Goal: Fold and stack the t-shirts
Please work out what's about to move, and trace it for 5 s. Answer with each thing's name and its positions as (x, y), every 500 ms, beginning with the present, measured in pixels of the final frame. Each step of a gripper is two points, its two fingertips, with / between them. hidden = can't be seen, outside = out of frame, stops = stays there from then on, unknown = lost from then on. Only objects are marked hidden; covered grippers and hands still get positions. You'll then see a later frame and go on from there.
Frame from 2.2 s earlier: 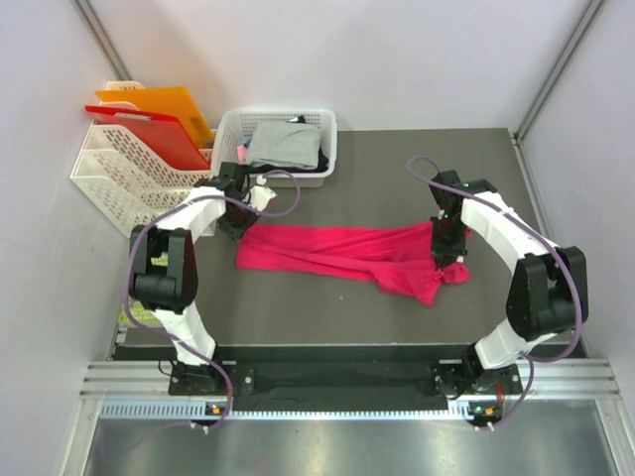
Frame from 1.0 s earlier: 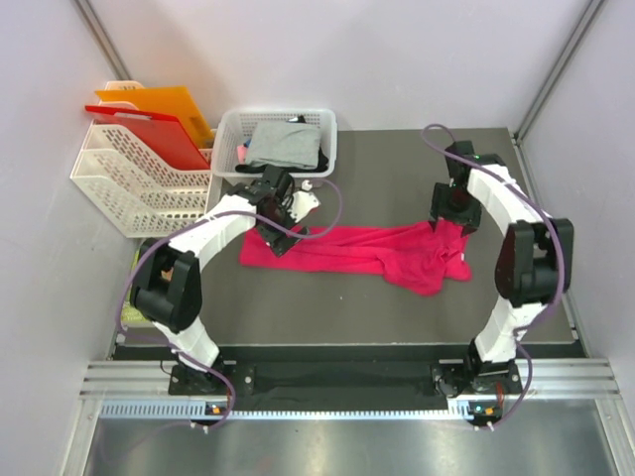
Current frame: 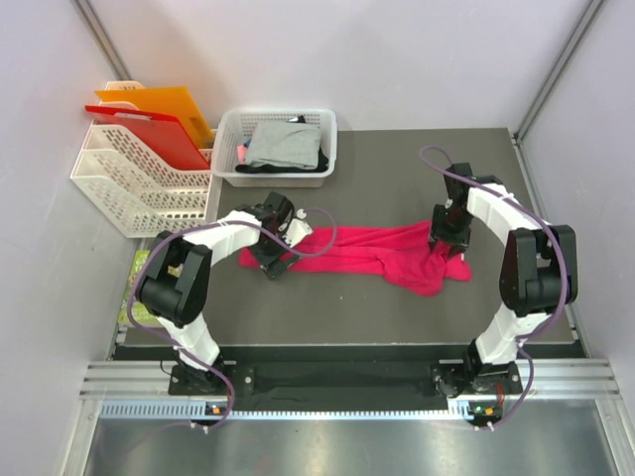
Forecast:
robot's left gripper: (256, 254)/(273, 278) (252, 254)/(269, 277) (247, 254)/(264, 277) (244, 255)/(261, 278) (243, 254)/(260, 278) (241, 253)/(259, 276) (236, 249)/(255, 272) (241, 238)/(262, 260) (253, 246)/(273, 264) (255, 252)/(274, 268) (255, 252)/(274, 268)
robot's right gripper: (433, 252)/(448, 256) (438, 253)/(439, 253) (446, 230)/(446, 230) (442, 228)/(442, 228) (446, 221)/(456, 226) (399, 208)/(417, 208) (381, 241)/(391, 239) (366, 250)/(373, 249) (364, 251)/(370, 251) (362, 246)/(368, 246) (366, 230)/(371, 230)

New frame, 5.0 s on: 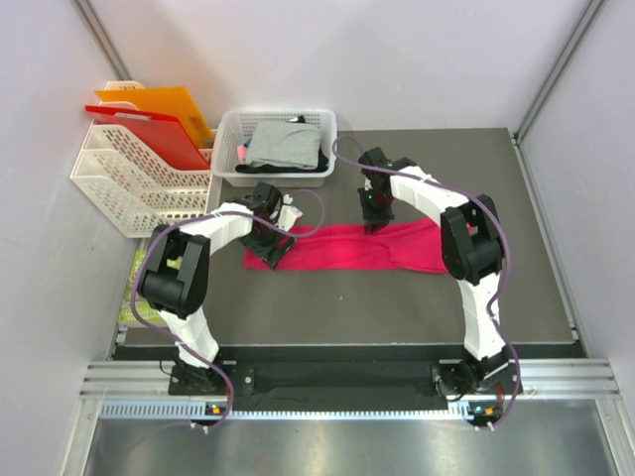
robot's left gripper: (255, 252)/(274, 268) (255, 252)/(274, 268) (255, 252)/(274, 268) (255, 252)/(273, 268) (255, 252)/(273, 268) (249, 249)/(266, 267) (265, 207)/(284, 225) (286, 238)/(303, 252) (278, 235)/(295, 249) (256, 234)/(274, 247) (262, 234)/(283, 243)
robot's right gripper: (366, 232)/(371, 231) (367, 228)/(373, 228) (365, 241)/(370, 241) (364, 245)/(369, 245) (370, 230)/(374, 230) (374, 216)/(382, 216) (413, 233)/(421, 234) (428, 242)/(435, 243) (431, 249)/(437, 250) (432, 249)/(438, 250) (434, 225)/(441, 226)

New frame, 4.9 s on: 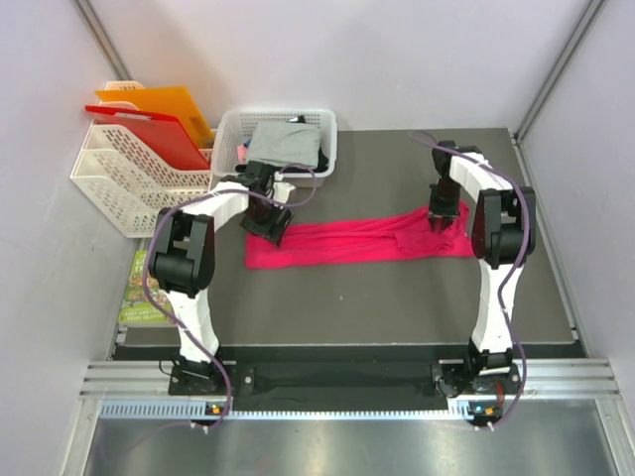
pink t-shirt: (365, 239) (366, 239) (366, 239) (366, 239) (368, 239) (365, 240) (339, 241) (345, 240) (356, 240) stops
robot's left gripper: (260, 236)/(279, 246) (232, 216)/(260, 221) (244, 255)/(268, 253) (248, 257)/(271, 254) (260, 257)/(275, 254) (268, 258)/(268, 258) (224, 254)/(224, 254) (262, 210)/(262, 210) (300, 231)/(300, 231) (319, 244)/(319, 244) (329, 242)/(330, 243)
robot's right gripper: (435, 231)/(441, 232) (435, 214)/(442, 215) (434, 213)/(441, 214) (437, 216)/(444, 217) (434, 217)/(441, 218) (434, 217)/(440, 218) (432, 217)/(438, 217) (433, 224)/(438, 225) (435, 230)/(440, 231) (435, 230)/(440, 231) (434, 235)/(439, 236)

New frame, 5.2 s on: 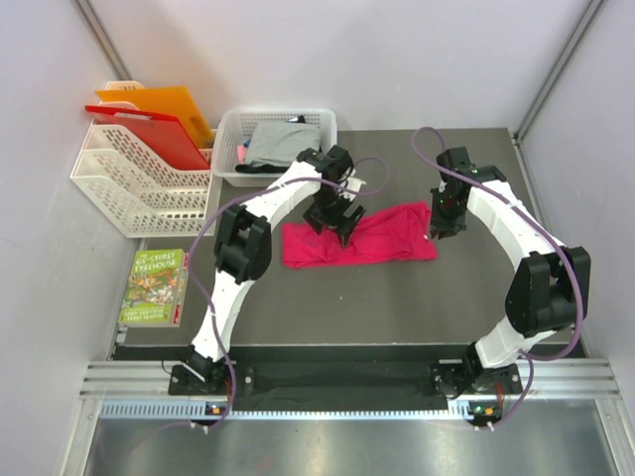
pink t-shirt: (360, 240) (360, 240) (360, 240) (360, 240) (359, 241) (349, 242) (335, 243) (315, 230) (320, 235) (296, 229) (288, 234)
robot's left gripper: (321, 234)/(345, 247) (277, 221)/(303, 228) (292, 240)/(317, 246) (276, 252)/(301, 256) (281, 242)/(306, 245) (300, 251)/(301, 251) (264, 252)/(265, 252) (246, 205)/(247, 205) (311, 225)/(312, 225) (247, 204)/(247, 204) (231, 223)/(231, 224)
robot's right gripper: (434, 236)/(438, 237) (431, 236)/(436, 236) (339, 223)/(343, 223) (331, 246)/(334, 246) (337, 259)/(340, 259) (343, 238)/(346, 239) (379, 207)/(383, 208) (385, 226)/(389, 227) (392, 234)/(396, 236) (391, 234)/(395, 235) (325, 243)/(328, 243)

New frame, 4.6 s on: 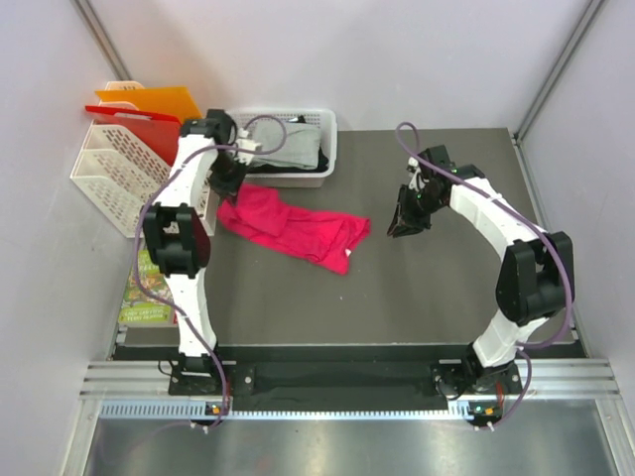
pink t-shirt: (293, 228) (288, 235) (285, 238) (302, 239) (316, 241) (321, 242) (318, 245) (316, 244) (315, 242) (319, 236) (329, 232)
robot's left gripper: (235, 205)/(236, 205) (232, 225)/(232, 225) (231, 236)/(231, 236) (239, 239)/(240, 239) (280, 252)/(280, 252) (259, 248)/(260, 248) (257, 255)/(257, 255) (246, 247)/(247, 247) (249, 240)/(250, 240) (248, 220)/(249, 220) (284, 228)/(284, 228)
robot's right gripper: (388, 234)/(392, 235) (318, 244)/(322, 244) (320, 260)/(323, 260) (345, 259)/(347, 259) (372, 256)/(374, 256) (361, 220)/(364, 220) (353, 233)/(355, 234) (362, 235)/(364, 235) (371, 239)/(373, 239) (374, 239)/(376, 240) (389, 233)/(392, 233)

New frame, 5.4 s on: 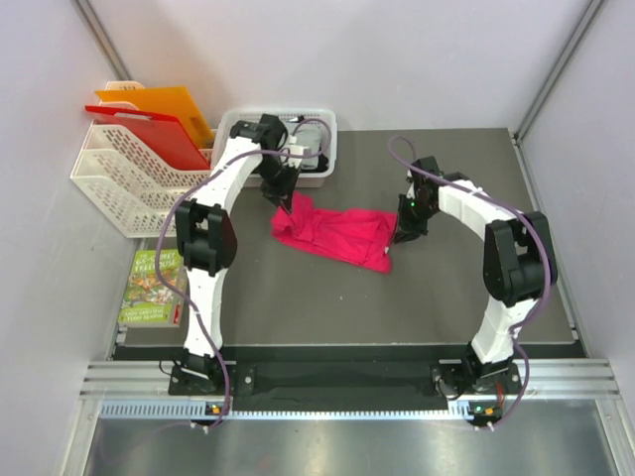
pink t-shirt: (335, 232) (347, 235) (352, 236) stops
robot's left gripper: (289, 213)/(290, 213) (319, 217)/(319, 217) (340, 232)/(341, 232) (353, 238)/(354, 239) (350, 227)/(369, 250) (230, 186)/(259, 189) (239, 215)/(267, 219) stops
robot's right gripper: (393, 240)/(395, 241) (398, 248)/(400, 249) (408, 251)/(410, 252) (410, 257)/(413, 258) (411, 259)/(414, 260) (351, 226)/(354, 226) (336, 247)/(339, 248) (350, 248)/(355, 250) (377, 242)/(382, 244) (378, 245)/(387, 249) (382, 246)/(383, 246)

